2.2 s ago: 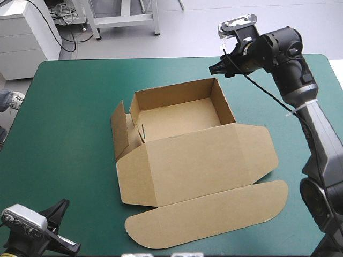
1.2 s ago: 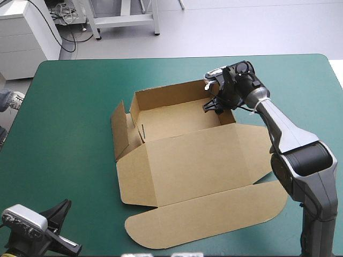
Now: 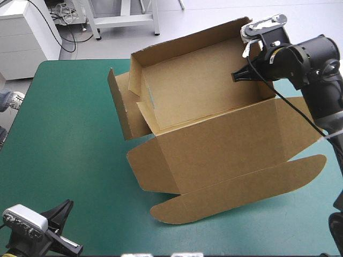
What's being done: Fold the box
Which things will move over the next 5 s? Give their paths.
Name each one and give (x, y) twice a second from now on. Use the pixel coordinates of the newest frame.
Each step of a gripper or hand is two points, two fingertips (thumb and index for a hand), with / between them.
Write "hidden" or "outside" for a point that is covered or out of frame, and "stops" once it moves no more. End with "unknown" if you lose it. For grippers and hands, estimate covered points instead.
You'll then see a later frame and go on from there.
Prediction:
brown cardboard box: (215, 124) (219, 132) (222, 136) (222, 135) (222, 134) (221, 132) (222, 130) (223, 129) (216, 129) (200, 137) (183, 148)
left gripper: (69, 200)/(73, 202) (68, 190)/(83, 197) (76, 151)/(96, 157) (93, 127)/(107, 131) (108, 126)/(115, 129) (123, 122)/(123, 125) (133, 108)/(134, 112) (143, 95)/(144, 99) (142, 96)/(143, 100) (135, 99)/(134, 106) (124, 105)/(124, 110)
right gripper: (255, 74)/(258, 73) (260, 81)/(264, 80) (263, 85)/(266, 85) (265, 85)/(269, 84) (265, 84)/(269, 84) (265, 83)/(269, 83) (260, 81)/(264, 80) (255, 78)/(259, 78) (247, 78)/(251, 78) (228, 84)/(232, 83) (213, 93)/(217, 92)

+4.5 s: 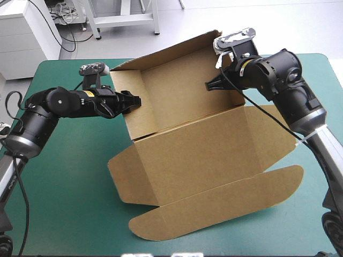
brown cardboard box: (199, 137) (183, 149) (179, 165) (179, 162) (180, 161) (180, 159) (181, 158) (181, 158) (182, 158) (193, 154) (253, 131)
black smartphone: hidden hidden hidden (4, 25) (16, 24) (28, 22) (39, 21) (55, 19) (77, 15) (100, 12) (120, 11)
left gripper: (135, 99)/(134, 106) (124, 106)/(124, 111) (128, 118)/(132, 122) (127, 117)/(132, 121) (121, 105)/(127, 105) (114, 92)/(123, 90) (75, 99)/(86, 99) (39, 133)/(49, 136) (49, 176)/(56, 179) (58, 213)/(62, 214) (58, 213)/(62, 214)
right gripper: (227, 84)/(231, 84) (213, 94)/(217, 93) (210, 109)/(214, 109) (208, 107)/(212, 107) (209, 95)/(217, 94) (211, 83)/(222, 81) (214, 76)/(227, 75) (215, 82)/(227, 81) (213, 97)/(221, 96) (223, 106)/(228, 105) (291, 95)/(295, 95)
hand on the left: outside outside outside outside outside outside (28, 61)/(25, 66) (48, 60)/(45, 65) (79, 55)/(77, 60) (104, 51)/(101, 56) (100, 51)/(97, 56)
hand on the right: outside outside outside outside outside outside (40, 25)/(47, 20) (55, 24)/(62, 20) (78, 20)/(83, 14) (102, 17)/(105, 9) (122, 16)/(127, 9)

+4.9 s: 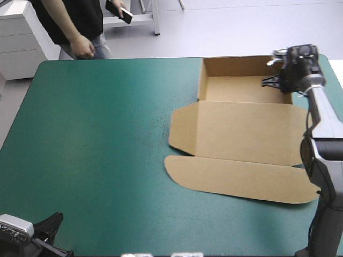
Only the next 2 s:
brown cardboard box: (245, 131) (283, 131) (292, 133) stops
right gripper: (281, 91)/(285, 91) (329, 108)/(333, 109) (336, 93)/(342, 94) (313, 74)/(326, 76) (274, 108)/(293, 109)
hand on the left: (94, 51)/(91, 56) (122, 50)/(119, 56) (151, 43)/(148, 49) (161, 36)/(158, 42) (171, 37)/(167, 42)

